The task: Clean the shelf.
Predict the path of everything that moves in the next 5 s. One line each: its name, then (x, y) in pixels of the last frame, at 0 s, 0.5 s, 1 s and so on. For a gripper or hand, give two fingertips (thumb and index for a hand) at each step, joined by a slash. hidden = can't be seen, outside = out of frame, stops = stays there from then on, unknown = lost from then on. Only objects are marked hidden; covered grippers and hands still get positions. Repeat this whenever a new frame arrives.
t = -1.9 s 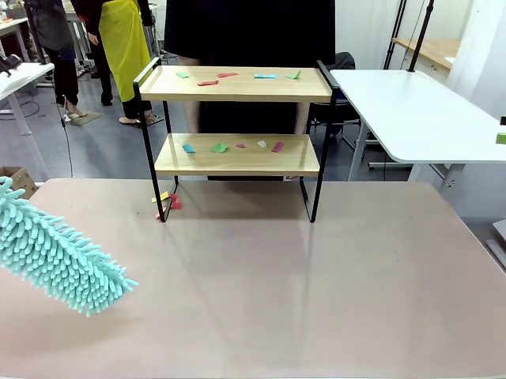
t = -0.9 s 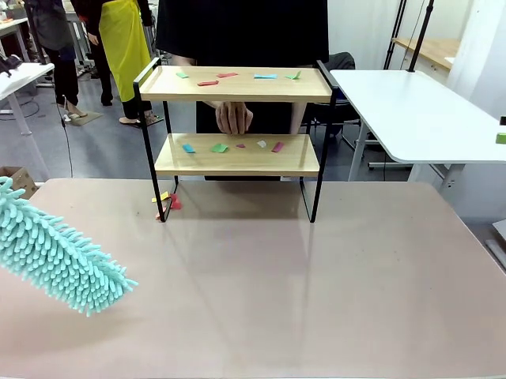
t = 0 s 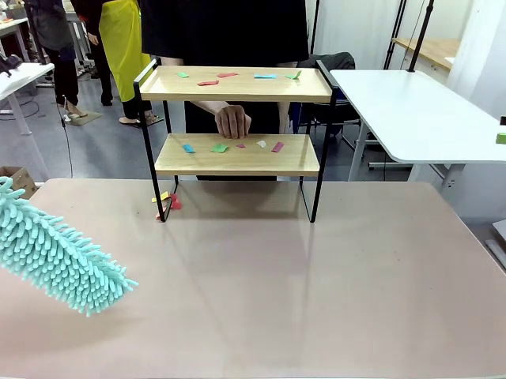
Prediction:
turquoise microfiber duster: (49, 249) (49, 249) (115, 223) (217, 203) (229, 185) (241, 166) (254, 157) (267, 151) (280, 137) (286, 134) (288, 138)
hand on the left: (247, 132)/(242, 138) (247, 132)/(242, 138) (249, 130)/(244, 138) (238, 132)/(230, 138) (220, 137)/(214, 145) (202, 143)/(198, 152) outside outside outside outside outside
robot's left gripper: outside outside outside (117, 210)/(118, 208) (168, 228)/(164, 226) (192, 205)/(187, 204) (228, 197)/(223, 196) (247, 189)/(241, 188) (269, 170)/(263, 170) (284, 169)/(279, 169) (294, 185)/(288, 184)

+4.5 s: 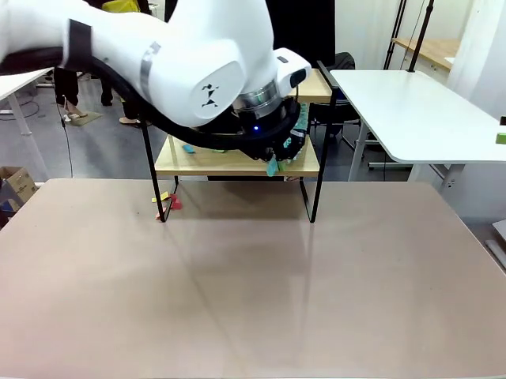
turquoise microfiber duster: (286, 134) (288, 138) (289, 141) (278, 137) (250, 138) (212, 141) (184, 139) (166, 134) (163, 132) (172, 133) (190, 139)
short blue paper scrap: (188, 148) (188, 148) (188, 148) (188, 148) hidden hidden hidden (112, 201) stops
wide green paper scrap: (220, 148) (220, 148) (220, 148) (220, 148) hidden hidden hidden (143, 204) stops
robot's left gripper: (284, 169)/(279, 169) (294, 185)/(288, 184) (294, 184)/(289, 184) (285, 171)/(279, 172) (257, 181)/(252, 181) (214, 184)/(208, 184) (161, 181)/(155, 180) (151, 164)/(144, 163) (149, 169)/(143, 168) (145, 165)/(139, 164) (154, 168)/(150, 166)

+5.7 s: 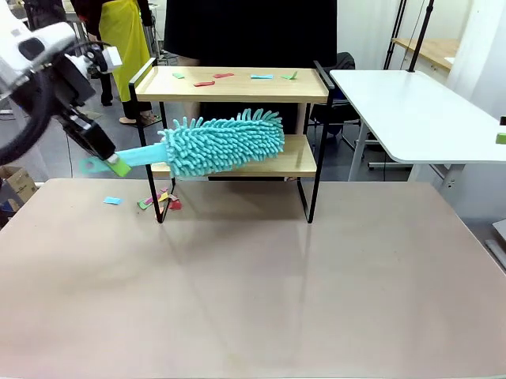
turquoise microfiber duster: (198, 147) (135, 176) (101, 194) (73, 209) (51, 222) (51, 222) (51, 222) (51, 222) (51, 222) (58, 218) (107, 179)
hand on the right: outside outside outside outside outside outside (232, 43)/(231, 51) (229, 63)/(231, 69) (229, 63)/(231, 69) (228, 63)/(231, 69) (234, 58)/(238, 65)
robot's left gripper: (127, 174)/(126, 173) (50, 164)/(50, 162) outside outside outside outside outside outside outside outside outside

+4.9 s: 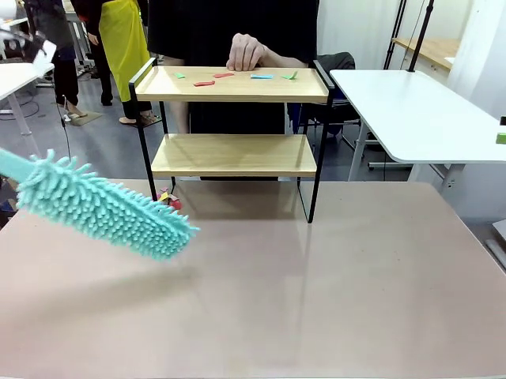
turquoise microfiber duster: (85, 201) (194, 88) (243, 30) (266, 8) (285, 19) (307, 36) (315, 58) (311, 72) (310, 79) (285, 81) (240, 83)
red paper strip: (224, 75) hidden (224, 75) (224, 75) (224, 75) (224, 75) (224, 75) (224, 75) (224, 75) (224, 75) (211, 76)
hand on the right: (228, 63)/(231, 69) (261, 36)/(267, 49) outside outside outside outside outside outside outside outside outside
robot's left gripper: outside (60, 101)/(63, 99) (164, 34)/(161, 35) (220, 16)/(212, 16) (287, 33)/(278, 33) (313, 55)/(305, 54) (326, 78)/(318, 78) (324, 101)/(317, 100) (322, 112)/(315, 111) (295, 113)/(288, 112) (248, 115)/(241, 114)

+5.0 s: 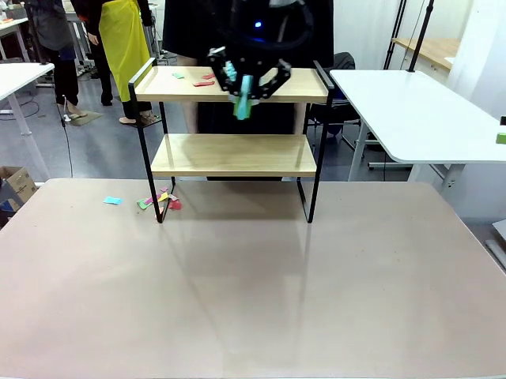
turquoise microfiber duster: (240, 83) (192, 78) (145, 73) (102, 57) (101, 67) (89, 47) hidden hidden hidden (179, 41) (131, 141)
small green paper scrap: (179, 76) (155, 100) (131, 124) (139, 183) stops
red paper strip: (204, 84) (170, 112) (137, 140) (124, 248) (124, 248) (124, 248) (124, 248) (124, 248) (124, 248) (124, 248) hidden
red paper strip: (211, 76) hidden hidden (130, 193) stops
robot's left gripper: (248, 115)/(241, 114) (191, 118)/(184, 115) (131, 116)/(123, 113) (95, 69)/(86, 65) (98, 67)/(89, 63) (77, 43)/(67, 38) outside outside outside outside (76, 95)/(81, 89)

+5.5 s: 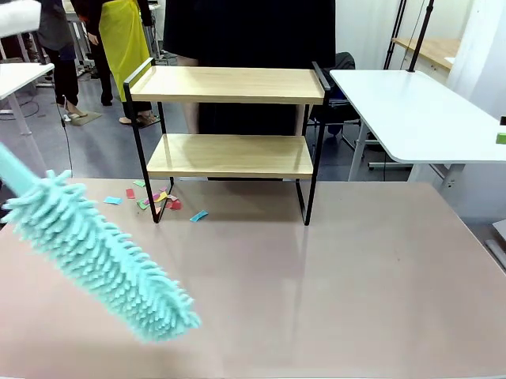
turquoise microfiber duster: (83, 241) (73, 250) (63, 259) (59, 263) (70, 260) (138, 220) (207, 203) (223, 161) (225, 164) (227, 166) (229, 168)
robot's left gripper: outside outside outside outside outside (13, 191)/(19, 187) (91, 209)/(95, 205) (122, 183)/(123, 179) (131, 190)/(132, 185) stops
robot's right gripper: (502, 123)/(499, 138) (502, 123)/(499, 138) (502, 123)/(499, 138) (502, 123)/(499, 138) (483, 104)/(485, 118) (447, 80)/(471, 86) (414, 94)/(448, 94) (384, 119)/(417, 120) (384, 120)/(416, 121) (350, 133)/(373, 141) (317, 132)/(334, 143)

